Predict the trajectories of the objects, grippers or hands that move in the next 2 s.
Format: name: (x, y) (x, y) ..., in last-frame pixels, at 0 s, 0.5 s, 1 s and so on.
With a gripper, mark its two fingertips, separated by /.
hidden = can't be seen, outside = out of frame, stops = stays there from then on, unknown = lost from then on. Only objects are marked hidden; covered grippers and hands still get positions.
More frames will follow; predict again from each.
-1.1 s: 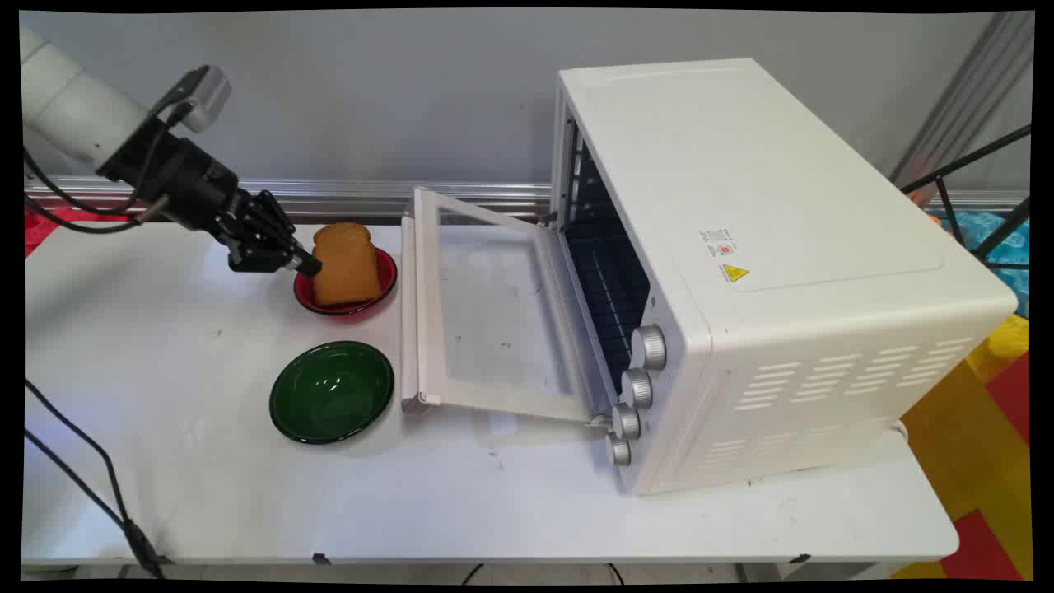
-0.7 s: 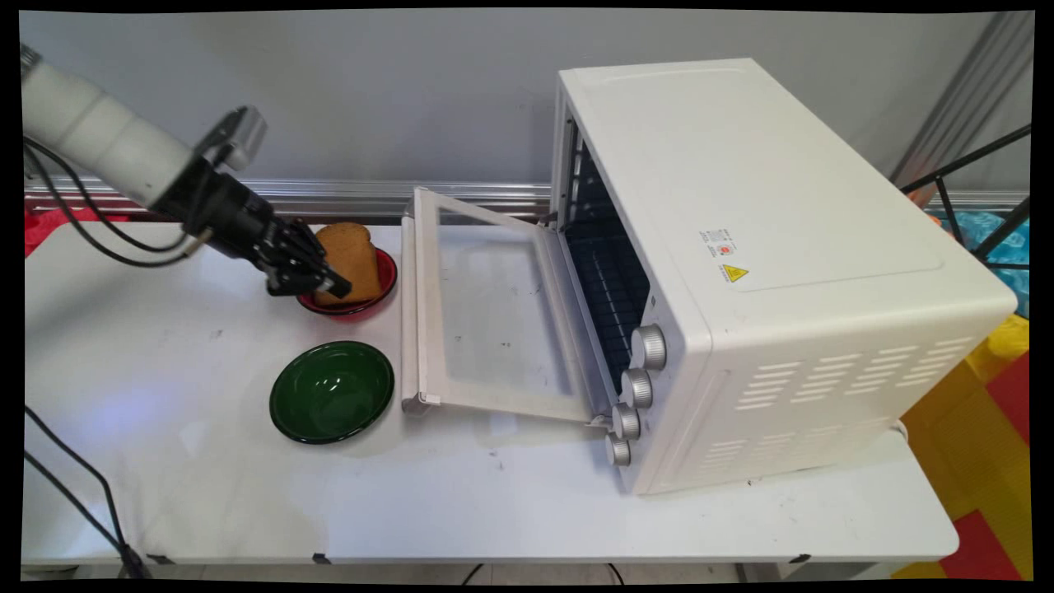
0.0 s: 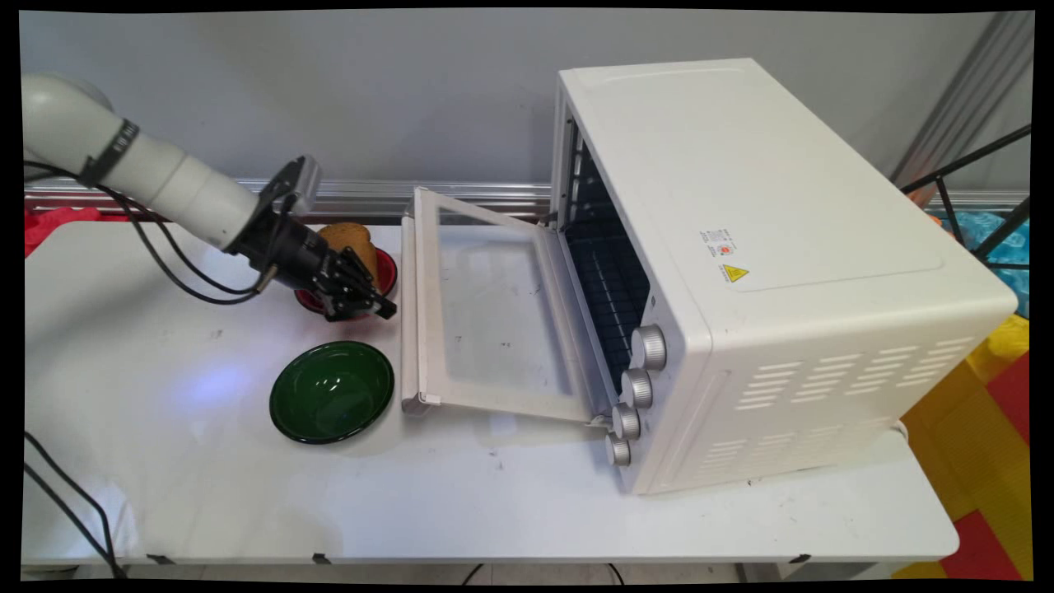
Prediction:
white oven door with glass window: (492, 308) (493, 308) (497, 301) (508, 289) (527, 276)
black robot gripper: (389, 315)/(394, 308) (409, 312)/(412, 305) (415, 296)/(418, 290) (427, 275)/(431, 268) (452, 248)/(456, 241)

